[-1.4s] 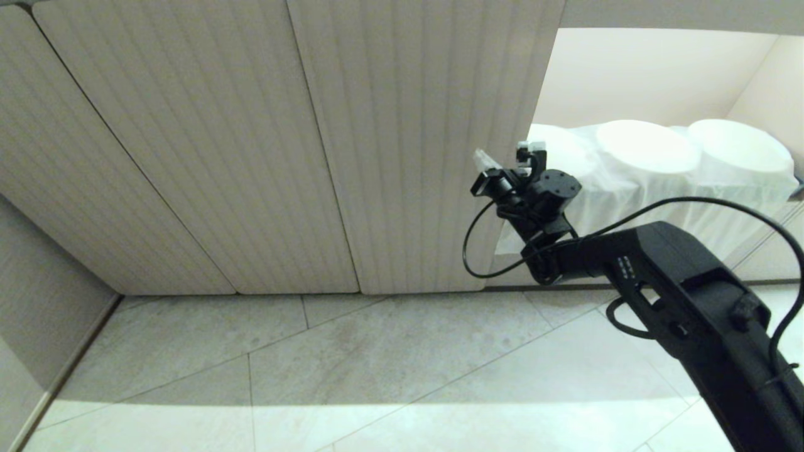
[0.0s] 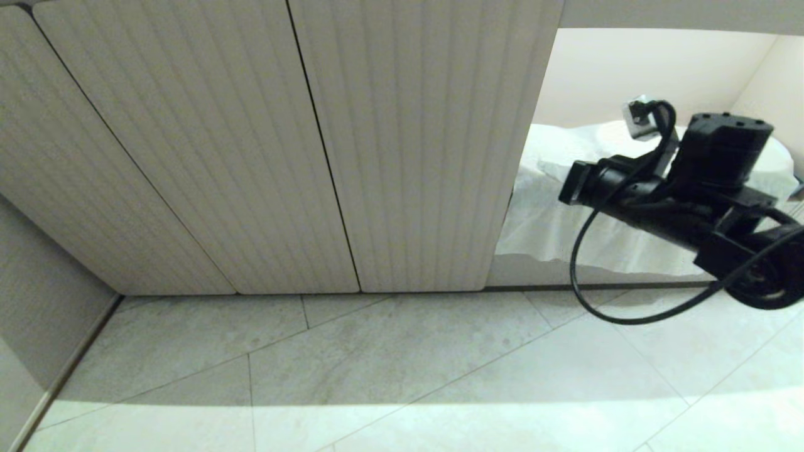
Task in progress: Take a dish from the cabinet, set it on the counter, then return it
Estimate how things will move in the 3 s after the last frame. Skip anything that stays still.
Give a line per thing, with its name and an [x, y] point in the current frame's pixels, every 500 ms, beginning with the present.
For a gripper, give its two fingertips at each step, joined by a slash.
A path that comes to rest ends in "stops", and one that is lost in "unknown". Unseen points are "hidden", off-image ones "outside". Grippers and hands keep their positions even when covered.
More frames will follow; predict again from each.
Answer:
robot's right gripper: [540, 163]/[541, 163] [627, 206]/[629, 207] [718, 283]/[721, 283] [785, 408]/[787, 407] outside outside outside

